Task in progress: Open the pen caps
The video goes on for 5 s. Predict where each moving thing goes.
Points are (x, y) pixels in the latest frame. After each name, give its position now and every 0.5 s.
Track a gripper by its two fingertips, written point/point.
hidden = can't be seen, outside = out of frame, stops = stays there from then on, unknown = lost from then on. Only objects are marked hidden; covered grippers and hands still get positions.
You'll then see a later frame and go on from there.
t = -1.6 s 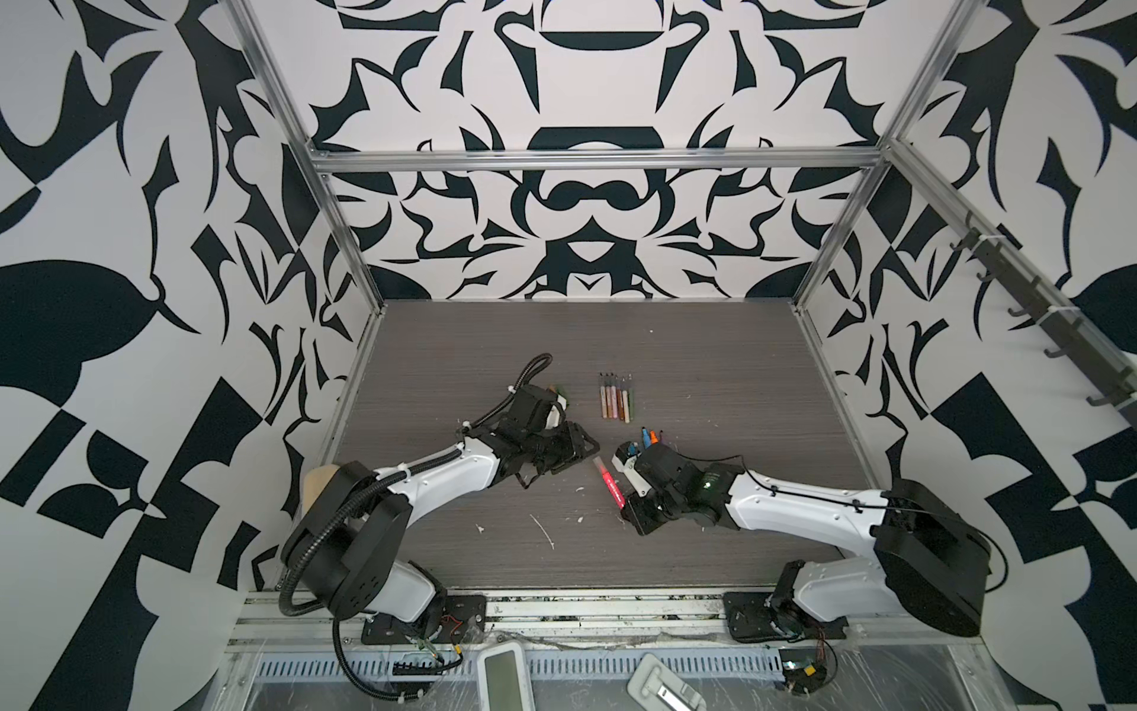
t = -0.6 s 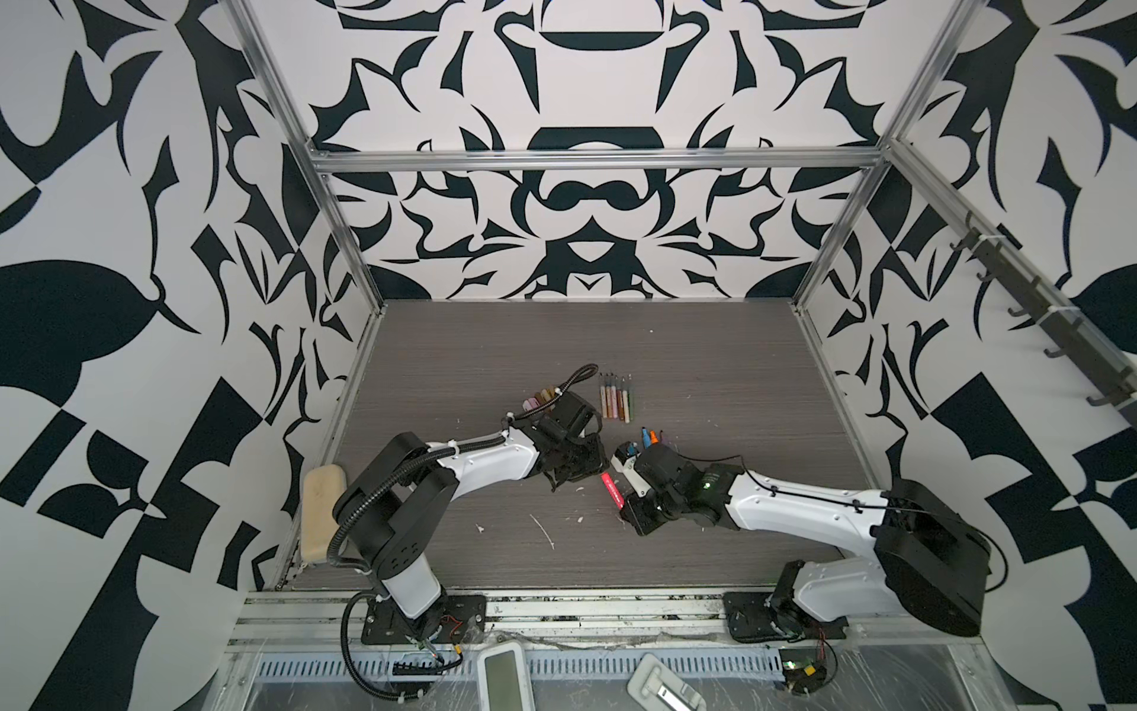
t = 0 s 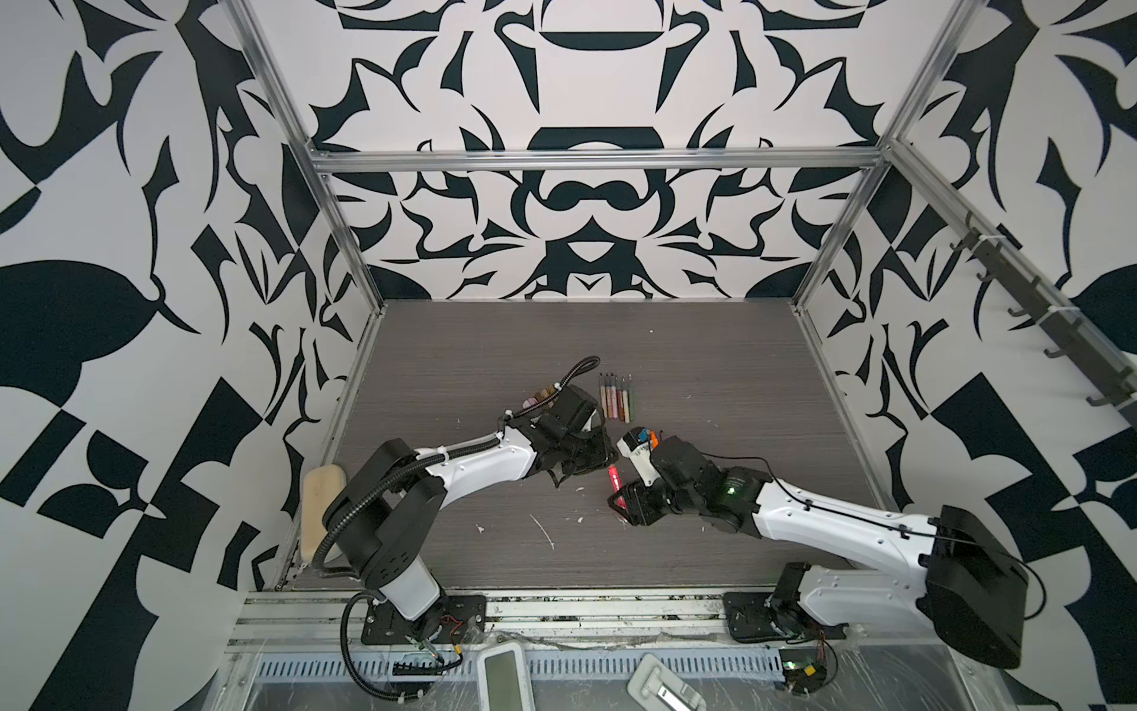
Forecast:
translucent pink pen cap: (611, 460) (612, 456) (610, 447) (581, 412) (547, 377) hidden (524, 457) (528, 457) stops
robot's left gripper: (612, 459)/(618, 457) (618, 454)/(623, 452) (608, 435)/(613, 433) (598, 427)/(602, 424) (541, 382)/(546, 379) (519, 439)/(524, 437) (523, 451)/(528, 449) (526, 453)/(531, 450) stops
robot's right gripper: (610, 502)/(630, 491) (614, 493)/(618, 492) (605, 481)/(609, 480) (604, 478)/(608, 477) (619, 512)/(623, 511) stops

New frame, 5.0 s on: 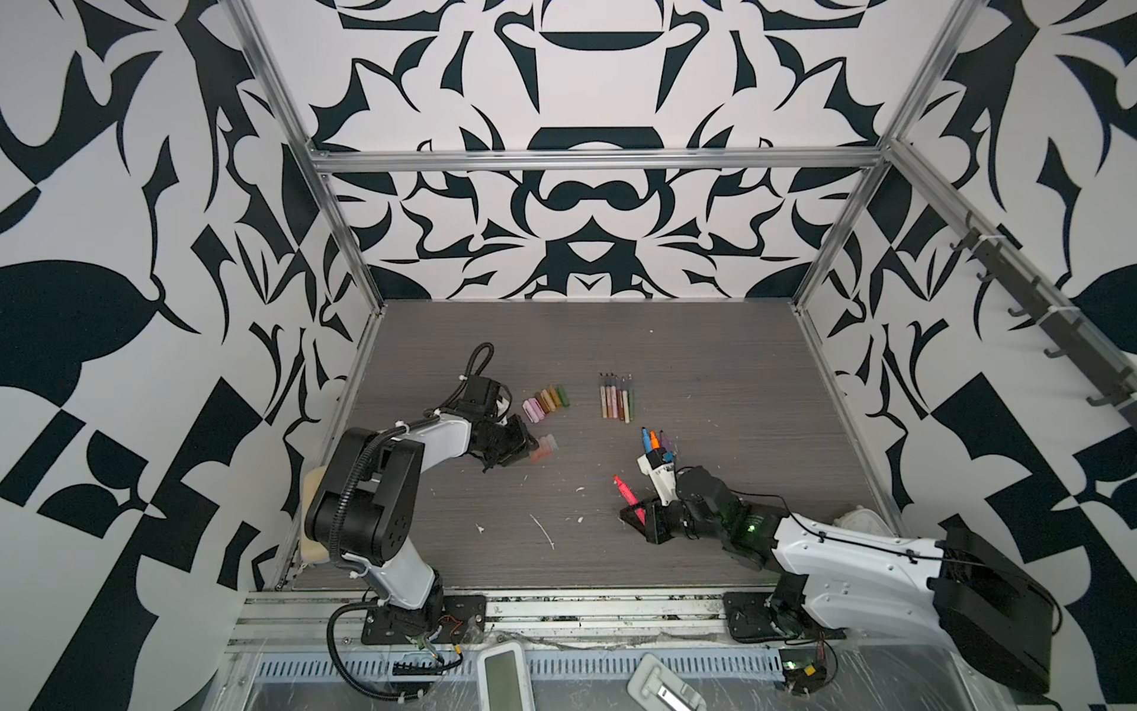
pink highlighter: (629, 499) (662, 468) (691, 447) (701, 444) (690, 448) (678, 451) stops
robot's left gripper: (528, 452)/(538, 445) (524, 454)/(535, 447) (510, 418)/(524, 412) (481, 435)/(500, 433) (476, 433)/(495, 431) stops
robot's right gripper: (621, 515)/(625, 513) (630, 508)/(634, 507) (697, 452)/(703, 453) (686, 451)/(691, 452) (678, 451)/(682, 452) (676, 450)/(683, 452) (678, 449)/(682, 451) (677, 453)/(678, 453) (678, 451)/(679, 452) (661, 406)/(661, 407) (646, 398)/(646, 398)

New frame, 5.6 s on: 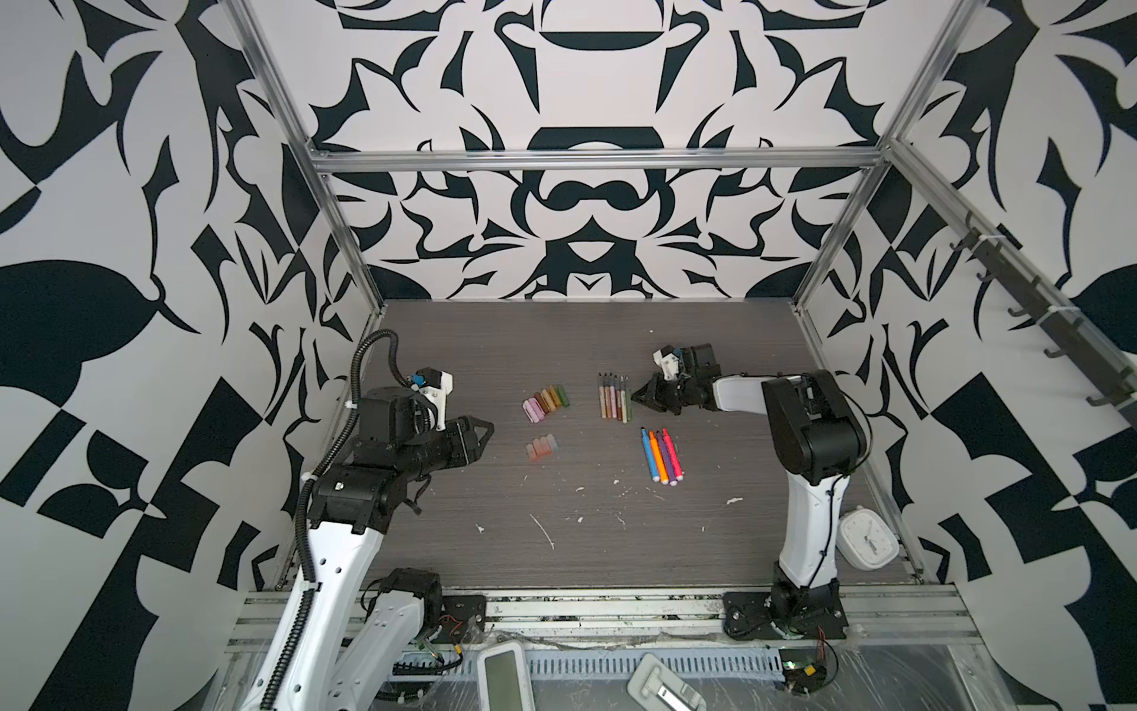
robot's left gripper: (475, 431)/(493, 427) (475, 431)/(493, 428) (476, 431)/(495, 428) (467, 429)/(506, 415) (433, 418)/(472, 401) (409, 427)/(448, 404) (406, 413)/(452, 397) (405, 413)/(453, 402) (402, 426)/(448, 413) (393, 404)/(437, 390) (415, 404)/(458, 398)
robot's right gripper: (632, 399)/(632, 399) (632, 399)/(632, 399) (647, 409)/(648, 409) (704, 422)/(712, 425) (759, 415)/(800, 428) (767, 430)/(814, 449) (733, 425)/(781, 431) (721, 420)/(768, 422) (724, 401)/(770, 405) (716, 408)/(761, 408) (714, 407)/(758, 407)

